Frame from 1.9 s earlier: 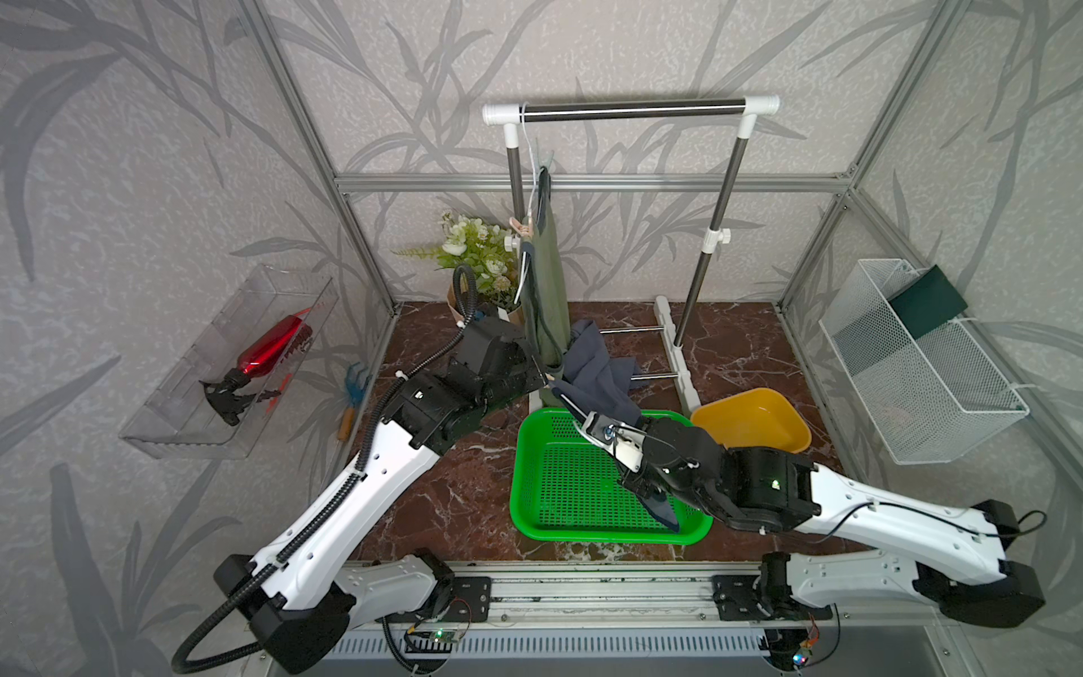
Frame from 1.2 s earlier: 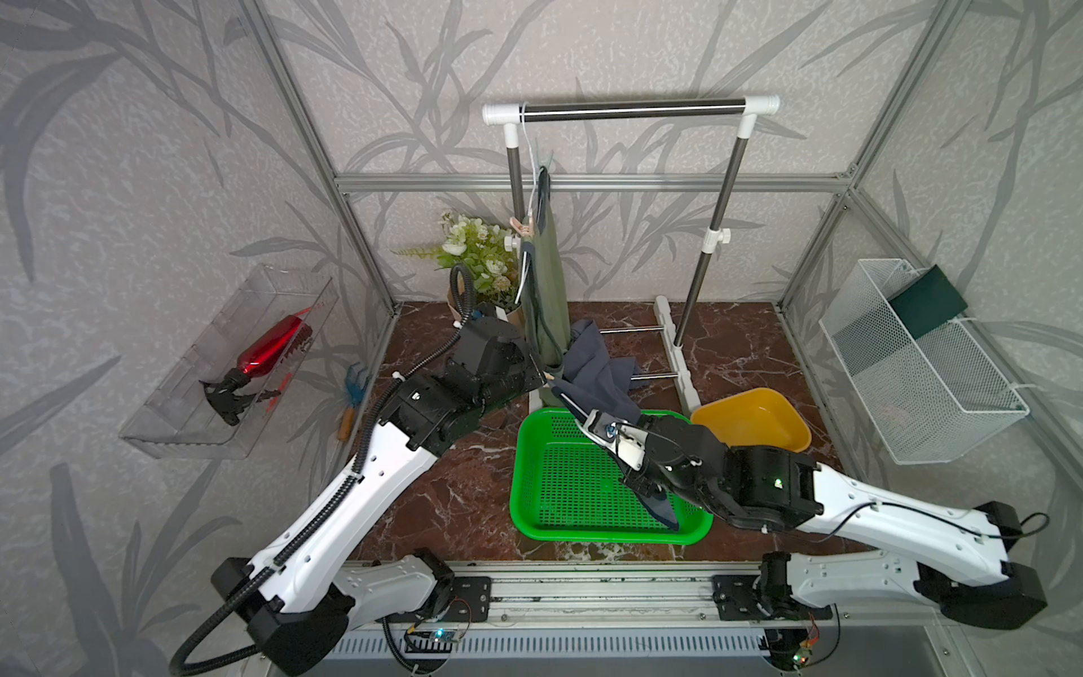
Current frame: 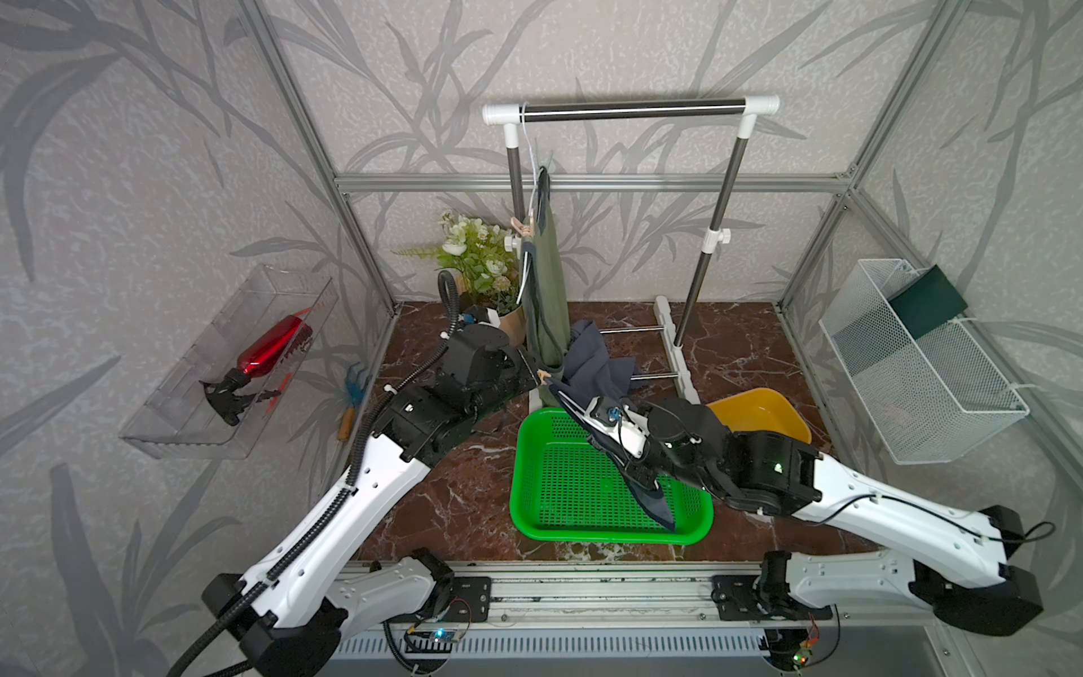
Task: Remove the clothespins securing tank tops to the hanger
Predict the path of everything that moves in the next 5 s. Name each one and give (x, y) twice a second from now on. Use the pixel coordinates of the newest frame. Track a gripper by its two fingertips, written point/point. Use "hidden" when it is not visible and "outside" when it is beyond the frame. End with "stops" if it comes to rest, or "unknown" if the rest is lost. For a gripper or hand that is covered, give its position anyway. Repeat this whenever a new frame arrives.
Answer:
dark blue tank top: (606, 413) (603, 411) (602, 411) (605, 416) (612, 420) (617, 409) (613, 395) (610, 387) (615, 391) stops
white wire hanger: (609, 440) (606, 439) (606, 438) (615, 438) (623, 431) (622, 398) (622, 377) (629, 371) (637, 375) stops
beige clothespin: (543, 376) (542, 376) (541, 379) (540, 379) (542, 375) (588, 405) (657, 445) hidden hidden hidden hidden
pink clothespin: (521, 228) (521, 228) (524, 228) (525, 228) (525, 228) (539, 224) (540, 225) (543, 223) (531, 226) stops
robot's left gripper: (531, 360)/(536, 357) (528, 359)/(533, 357) (529, 361)/(535, 359) (530, 360)/(536, 359) (525, 354)/(532, 353) (581, 387)/(587, 387) (655, 424)/(661, 426) (704, 435)/(710, 438) (727, 429)/(733, 432) (728, 427)/(749, 438) (729, 428)/(756, 443)
robot's right gripper: (605, 432)/(606, 429) (603, 431)/(605, 428) (600, 432)/(602, 429) (602, 430)/(604, 427) (615, 429)/(617, 426) (624, 379)/(626, 377) (623, 370)/(625, 368) (630, 363)/(632, 362) stops

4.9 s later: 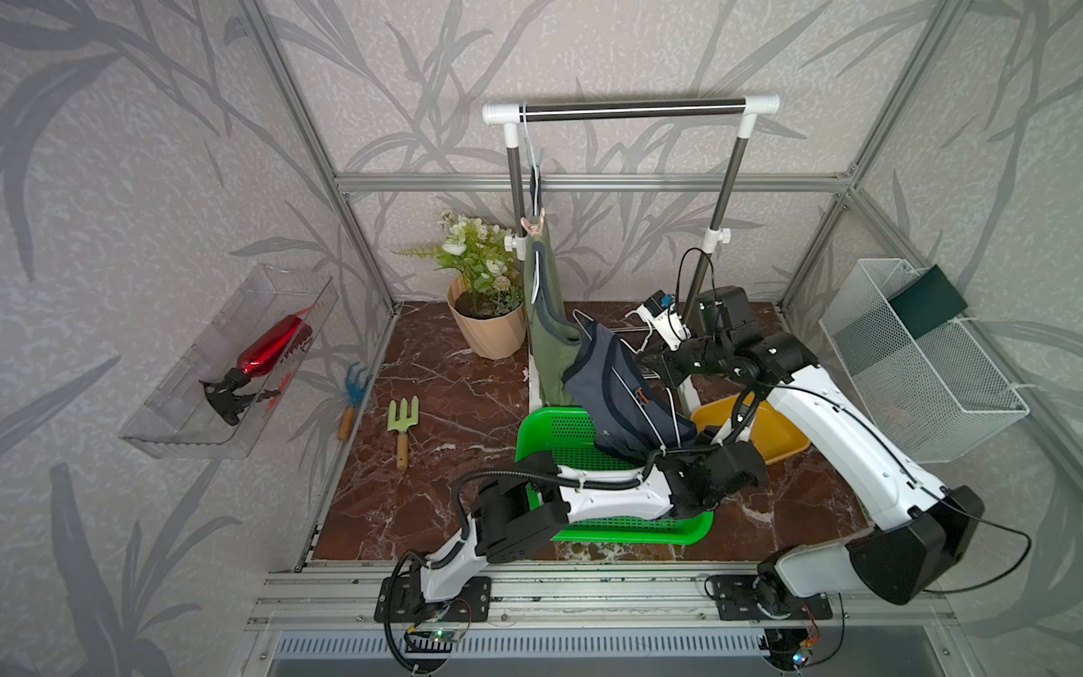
dark blue tank top: (621, 393) (623, 397) (625, 401) (624, 408) (614, 418) (605, 418) (600, 417) (597, 419) stops
white wire hanger: (638, 372) (644, 385) (649, 398) (653, 423) (656, 452) (666, 464) (679, 473) (697, 476) (713, 463) (702, 457) (692, 452)
robot's left gripper: (724, 429)/(750, 443) (704, 458)/(727, 475) (539, 358)/(574, 362) (555, 353)/(590, 354) (589, 360)/(591, 360) (554, 368)/(555, 368) (547, 385)/(548, 384) (535, 425)/(537, 425) (537, 450)/(561, 448) (518, 407)/(561, 407) (569, 390)/(611, 391)
robot's right gripper: (637, 359)/(639, 358) (639, 359)/(641, 358) (641, 370)/(643, 369) (646, 405)/(647, 403) (643, 426)/(644, 424) (659, 439)/(661, 437) (675, 454)/(677, 451) (697, 459)/(699, 457) (709, 443)/(711, 441) (690, 434)/(692, 432) (690, 433)/(692, 431)

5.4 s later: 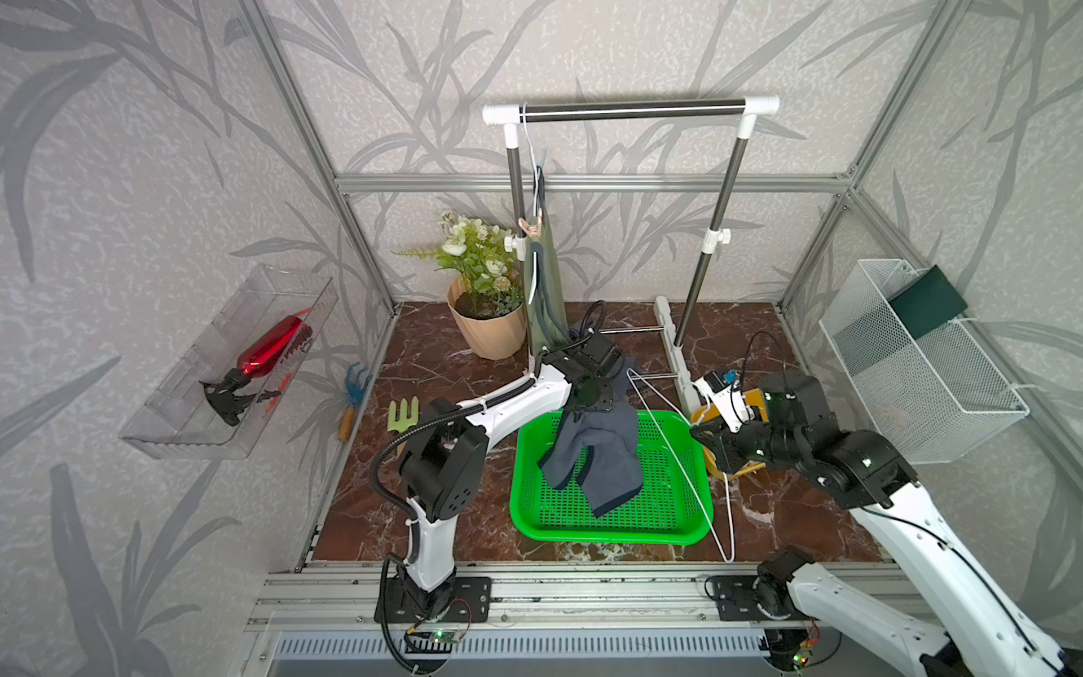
dark blue tank top: (597, 427) (613, 423) (615, 422) (594, 429) (596, 449) (600, 461) (602, 481) stops
white wire hanger: (694, 452) (702, 440) (721, 423) (721, 414) (717, 412) (713, 411) (698, 392) (681, 333) (677, 246) (671, 197) (669, 173)
olive green tank top: (547, 289) (545, 288) (546, 288) (553, 294) (557, 297) (557, 302) stops
robot's left gripper: (585, 400)/(605, 401) (613, 382)/(615, 382) (620, 353)/(622, 353) (600, 345)/(602, 346) (595, 384)/(597, 384) (599, 433)/(601, 433) (596, 457)/(619, 461) (553, 396)/(601, 405) (522, 412)/(569, 416) (527, 415)/(574, 418) (531, 418)/(577, 421)
robot's right gripper: (691, 433)/(693, 431) (702, 424)/(704, 422) (723, 408)/(725, 406) (719, 393)/(721, 392) (719, 396)/(721, 394) (714, 397)/(717, 395) (704, 394)/(706, 392) (670, 298)/(672, 296) (674, 220)/(677, 219) (673, 181)/(676, 180) (687, 150)/(690, 150)

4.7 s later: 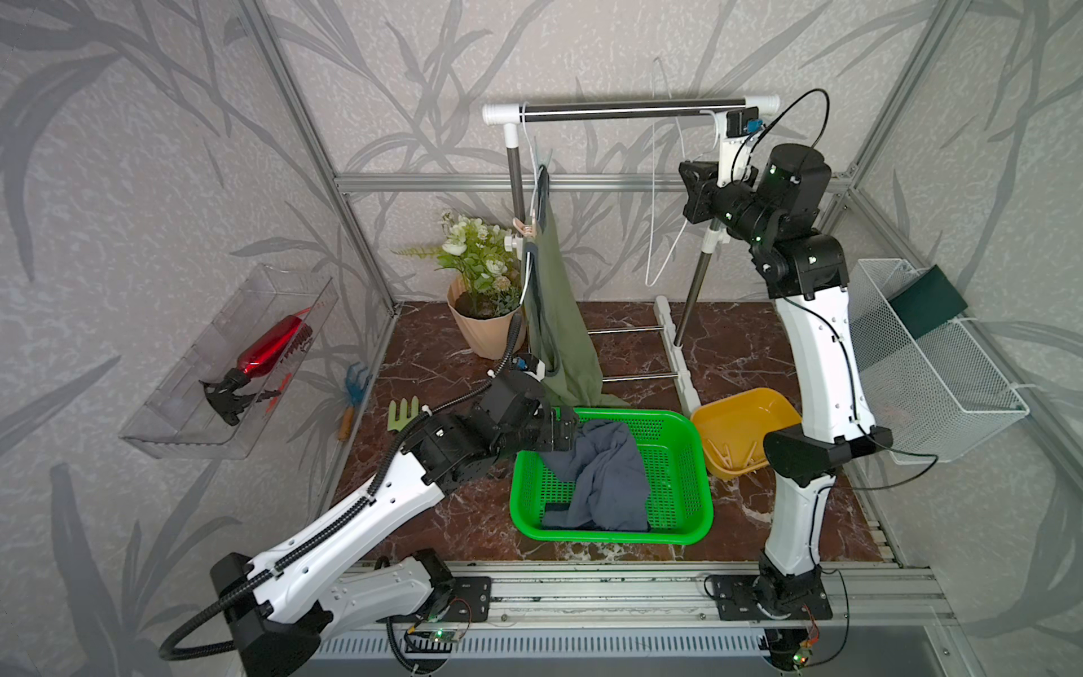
white wire hanger: (674, 176) (666, 171) (664, 158) (666, 146) (674, 151) (672, 179) (688, 193) (681, 201) (660, 202) stops
pink clothespin: (525, 228) (525, 228) (525, 228) (525, 228) (525, 228) (525, 228) (525, 228) (525, 228) (525, 228) (525, 228) (560, 218)
mint green clothespin: (543, 161) (543, 161) (543, 161) (543, 161) (543, 161) (543, 161) (543, 161) (543, 161) (543, 161) (543, 161) (501, 164)
robot's left gripper: (529, 416)/(576, 419) (533, 419)/(578, 421) (542, 423)/(587, 424) (557, 414)/(602, 416) (565, 421)/(608, 421) (572, 423)/(613, 423) (566, 413)/(608, 416) (532, 412)/(574, 416) (482, 422)/(528, 424) (474, 429)/(520, 431) (474, 433)/(519, 434)
robot's right gripper: (682, 165)/(685, 165) (677, 159)/(679, 159) (675, 156)/(677, 156) (677, 140)/(680, 140) (680, 137)/(686, 137) (665, 145)/(686, 144) (664, 186)/(713, 178) (672, 262)/(726, 236) (512, 321)/(555, 281) (475, 277)/(515, 247) (513, 247)/(542, 231)

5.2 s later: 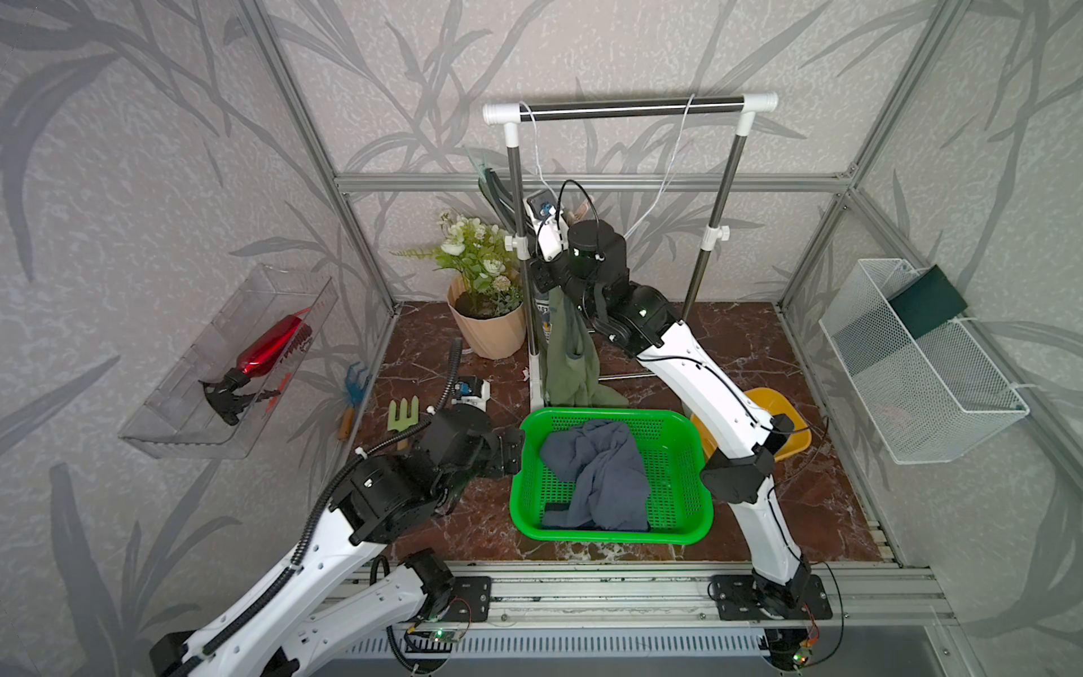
white wire hanger: (660, 203) (682, 206) (675, 203) (695, 203) (693, 203) (692, 203) (691, 203) (686, 203) (678, 203) (665, 203) (682, 203)
white wire hanger: (540, 200) (550, 200) (543, 204) (531, 206) (537, 205) (543, 204) (551, 202) (552, 201) (550, 201) (569, 201) (575, 203)
pink clothespin: (577, 213) (575, 213) (554, 220) (524, 228) (536, 227) (549, 226) (562, 224) (565, 224) (565, 225) (565, 228) (580, 225)
mint green clothespin: (481, 166) (503, 173) (512, 167) (543, 159) (535, 157) (526, 155) (524, 151) (521, 154) (514, 161) (558, 147) (553, 161)
robot's left gripper: (478, 433)/(523, 434) (487, 433)/(530, 435) (498, 432)/(541, 435) (498, 431)/(541, 434) (498, 431)/(540, 433) (503, 430)/(545, 432) (509, 428)/(550, 431) stops
robot's right gripper: (526, 238)/(542, 229) (528, 259)/(543, 248) (563, 236)/(606, 208) (506, 258)/(544, 230) (506, 245)/(537, 227) (530, 236)/(545, 229) (556, 232)/(569, 226) (551, 238)/(570, 228) (551, 242)/(582, 228) (555, 257)/(578, 246) (565, 251)/(588, 238)

